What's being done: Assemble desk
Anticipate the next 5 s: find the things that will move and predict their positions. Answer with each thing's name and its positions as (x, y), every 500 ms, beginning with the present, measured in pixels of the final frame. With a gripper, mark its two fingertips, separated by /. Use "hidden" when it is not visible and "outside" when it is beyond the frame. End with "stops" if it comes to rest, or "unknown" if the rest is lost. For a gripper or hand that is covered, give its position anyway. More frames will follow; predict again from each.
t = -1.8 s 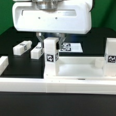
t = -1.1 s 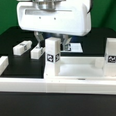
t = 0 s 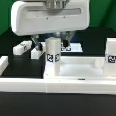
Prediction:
white table leg: (53, 57) (53, 57) (52, 58) (51, 57) (50, 57) (49, 56) stops
white table leg: (111, 58) (111, 58) (110, 58) (110, 59) (109, 59) stops
gripper: (42, 49)/(63, 46) (42, 50)/(59, 45) (46, 48)/(54, 46) (45, 48)/(55, 47) (45, 47)/(55, 47) (45, 46)/(54, 47) (41, 44)/(60, 47) (56, 38)/(74, 41) (56, 39)/(74, 42) (58, 38)/(74, 42) (63, 39)/(73, 44)

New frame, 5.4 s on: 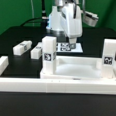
white tabletop: (78, 71) (78, 71) (78, 71) (78, 71) (78, 71) (79, 70) (78, 68) (75, 66) (74, 64) (74, 62) (74, 60)
white table leg: (49, 56) (49, 56) (49, 56) (49, 56) (49, 56) (51, 57) (53, 57) (56, 57) (66, 55) (79, 52) (91, 49)
white table leg: (108, 59) (108, 59) (108, 59) (108, 59) (108, 59) (110, 58) (109, 55) (107, 52) (101, 47) (93, 43) (86, 38)
gripper: (69, 42)/(72, 47) (73, 44)/(72, 51) (72, 53)/(72, 61) (72, 57)/(71, 65) (72, 60)/(72, 62) (72, 60)/(72, 61) (64, 57)/(64, 58) (60, 57)/(60, 58) (52, 57)/(53, 58) (51, 57)/(52, 58) (51, 59)/(53, 59)

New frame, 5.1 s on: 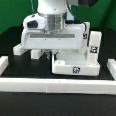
white tabletop: (74, 59) (71, 58) (68, 58) (65, 59) (64, 62) (70, 66) (77, 68) (81, 70) stops
white table leg: (94, 49) (94, 46) (94, 43) (91, 41) (89, 42) (92, 44) (99, 46) (103, 47) stops
white table leg: (84, 37) (77, 36) hidden hidden (46, 39) (47, 42) (52, 44) (54, 45) stops
white table leg: (39, 51) (38, 51) (36, 51) (35, 51) stops
gripper: (52, 59)/(53, 59) (50, 60)/(52, 59) (57, 64)/(58, 63) (56, 65)/(57, 64) (71, 74)/(71, 72) (74, 75)/(74, 74) (88, 82)/(88, 80) (87, 80)/(86, 74) (83, 69)/(82, 57) (77, 55)/(78, 46) (76, 55)/(77, 46)

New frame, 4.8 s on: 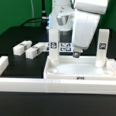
gripper: (76, 55)/(77, 46) (61, 53)/(70, 45) (59, 52)/(73, 46) (25, 47)/(47, 43) (26, 46)/(48, 45) (13, 45)/(33, 45) (10, 44)/(27, 44) (13, 45)/(30, 45) (15, 43)/(29, 45) (19, 48)/(33, 49) (20, 47)/(35, 49)

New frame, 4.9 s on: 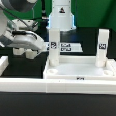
white table leg: (35, 51) (35, 51) (35, 51) (35, 51) (36, 51) (33, 45) (31, 42) (28, 43) (25, 44) (32, 43) (43, 41)
gripper: (19, 48)/(34, 49) (21, 49)/(35, 51) (25, 52)/(39, 54) (27, 52)/(38, 54) (29, 53)/(35, 53) (24, 48)/(31, 48) (24, 43)/(32, 43) (22, 37)/(30, 36) (18, 38)/(27, 38) (20, 29)/(31, 29) (23, 30)/(33, 30)

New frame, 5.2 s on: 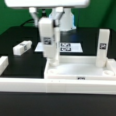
white table leg: (47, 40) (66, 40) (80, 42) (89, 44) (101, 46) (108, 47) (110, 48) (111, 51) (112, 53) (112, 55) (112, 55)
gripper: (42, 27)/(54, 27) (53, 27)/(64, 27) (78, 29)/(90, 29) (80, 30)/(91, 30) (95, 32)/(106, 32) (103, 33)/(114, 33) (106, 35)/outside (110, 37)/outside (109, 40)/outside (109, 41)/outside (104, 41)/outside

